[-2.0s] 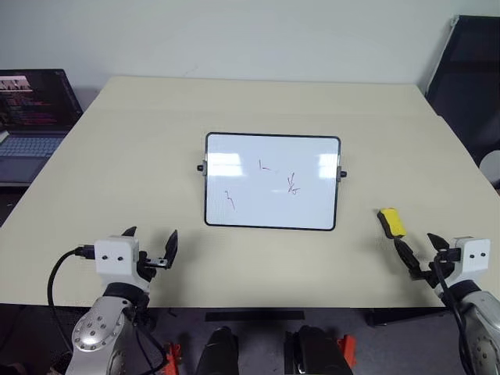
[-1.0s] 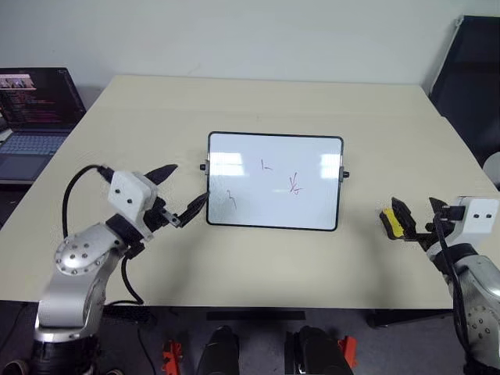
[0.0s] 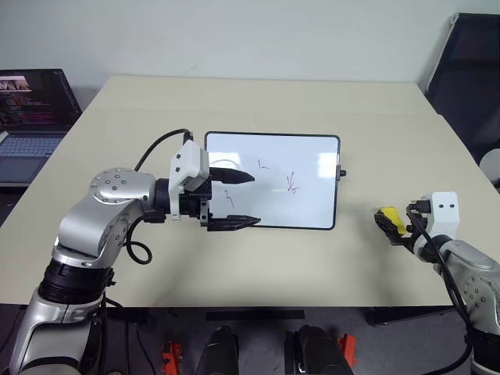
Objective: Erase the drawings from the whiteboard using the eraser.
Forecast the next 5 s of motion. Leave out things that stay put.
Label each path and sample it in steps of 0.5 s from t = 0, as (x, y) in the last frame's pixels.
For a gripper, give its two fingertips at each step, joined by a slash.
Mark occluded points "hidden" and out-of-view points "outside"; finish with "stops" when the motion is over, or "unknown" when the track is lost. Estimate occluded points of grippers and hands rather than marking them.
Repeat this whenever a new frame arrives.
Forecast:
yellow and black eraser: (391, 223) (391, 222) (385, 219) (384, 218) (384, 218) (384, 217) (383, 219) (356, 211) (321, 201) (291, 189) (294, 185)
left gripper: (255, 179)/(261, 220) (255, 174)/(262, 214) (254, 173)/(262, 213) (252, 178)/(261, 215) (256, 179)/(263, 218) (266, 181)/(272, 222) (248, 181)/(257, 218) (230, 184)/(244, 216) (220, 189)/(236, 219) (211, 193)/(229, 221) (211, 194)/(229, 222)
right gripper: (375, 214)/(409, 208) (372, 216)/(403, 207) (378, 219)/(391, 209) (377, 217)/(386, 206) (371, 209)/(389, 206) (371, 207)/(389, 205) (370, 209)/(387, 205) (343, 205)/(357, 198) (309, 198)/(319, 189) (279, 190)/(286, 178) (282, 187)/(290, 175)

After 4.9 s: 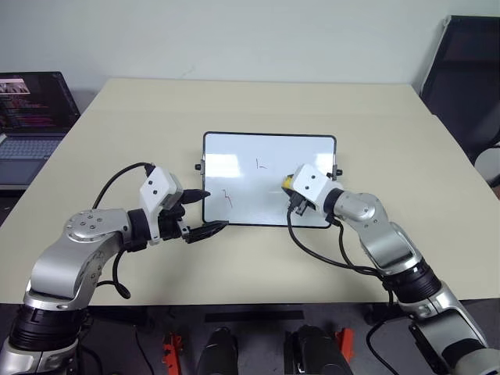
yellow and black eraser: (293, 186) (301, 181) (298, 201) (276, 189) (257, 168) (260, 165) (277, 176) (285, 189) (282, 214) (277, 222) hidden
left gripper: (211, 194)/(229, 222) (211, 194)/(230, 222) (209, 192)/(227, 220) (187, 184)/(209, 211) (182, 181)/(206, 208) (187, 181)/(210, 208) (185, 185)/(209, 211) (177, 191)/(202, 216) (168, 202)/(194, 226) (167, 207)/(192, 230) (173, 210)/(197, 234)
right gripper: (281, 187)/(289, 176) (290, 182)/(298, 171) (287, 202)/(295, 190) (264, 190)/(271, 177) (246, 169)/(253, 156) (249, 167)/(256, 155) (266, 178)/(273, 166) (273, 191)/(280, 178) (267, 216)/(273, 202) (255, 220)/(259, 206) (241, 211)/(243, 196)

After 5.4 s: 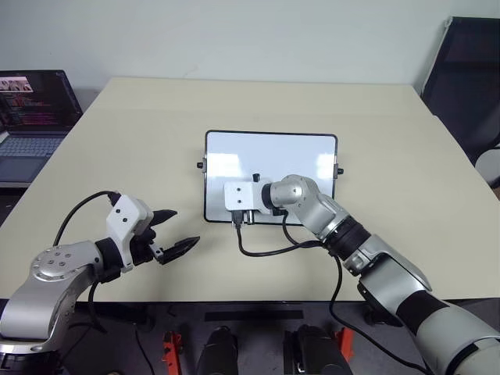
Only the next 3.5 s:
yellow and black eraser: hidden hidden (273, 180) (340, 198) (377, 208) (377, 209) (380, 212) (384, 213)
left gripper: (177, 213)/(200, 237) (179, 211)/(202, 236) (193, 208)/(214, 237) (255, 193)/(268, 227) (300, 187)/(306, 224) (310, 191)/(315, 227) (214, 175)/(242, 197) (141, 210)/(181, 209)
right gripper: (230, 203)/(230, 188) (233, 212)/(229, 197) (254, 188)/(258, 173) (327, 193)/(340, 184) (364, 198)/(382, 194) (359, 191)/(393, 191) (363, 188)/(399, 184) (358, 220)/(391, 216)

